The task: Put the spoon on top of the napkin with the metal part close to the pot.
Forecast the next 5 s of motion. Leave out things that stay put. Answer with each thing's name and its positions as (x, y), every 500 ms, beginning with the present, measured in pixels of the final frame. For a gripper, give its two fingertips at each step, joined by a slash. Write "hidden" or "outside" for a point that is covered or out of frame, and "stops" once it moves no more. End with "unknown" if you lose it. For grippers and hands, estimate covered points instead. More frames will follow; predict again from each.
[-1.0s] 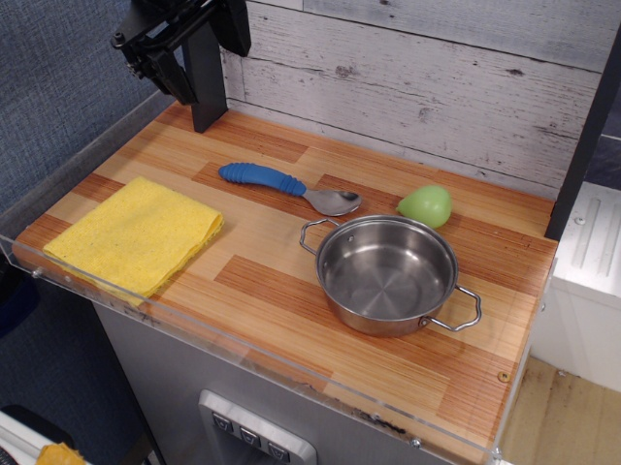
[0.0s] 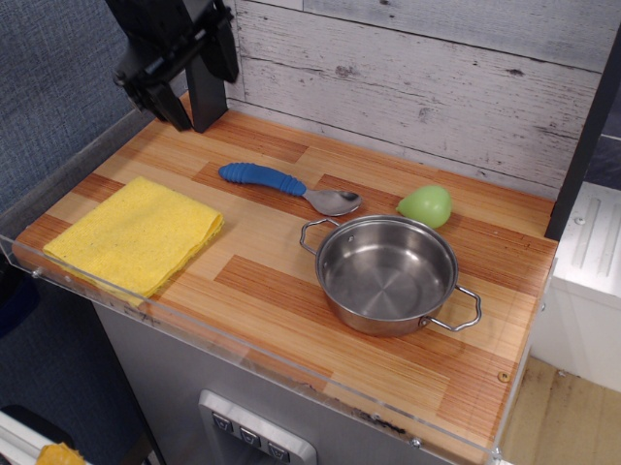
blue-handled metal spoon: (289, 188) (289, 188) (289, 188) (289, 188) (289, 190) (288, 183) (279, 130) (249, 141) (215, 180) (226, 226) (236, 275)
black robot gripper: (184, 129)/(230, 80) (219, 166)/(260, 123) (247, 194)/(284, 155) (260, 199)/(287, 169) (267, 199)/(285, 177) (264, 190)/(284, 170) (250, 139)/(272, 117) (216, 151)/(241, 126) (184, 191)/(213, 166) (194, 234)/(224, 210) (203, 281)/(234, 257)

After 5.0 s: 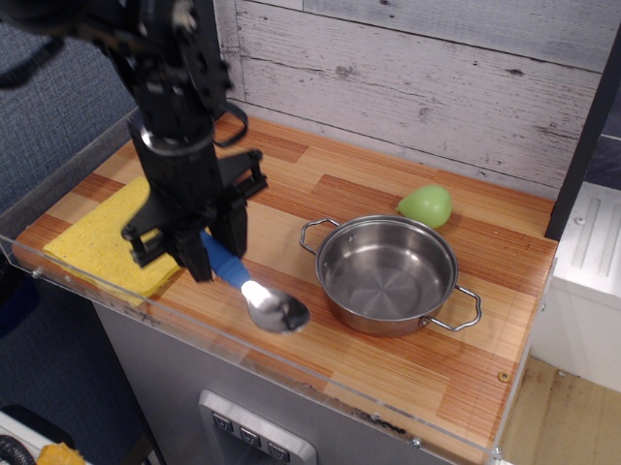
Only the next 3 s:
blue-handled metal spoon: (236, 275) (245, 285) (252, 287) stops
black robot gripper: (203, 281)/(234, 257) (215, 292)/(245, 269) (224, 294)/(253, 272) (218, 309)/(265, 275) (208, 304)/(263, 264) (209, 228)/(273, 188) (216, 164)/(283, 119)

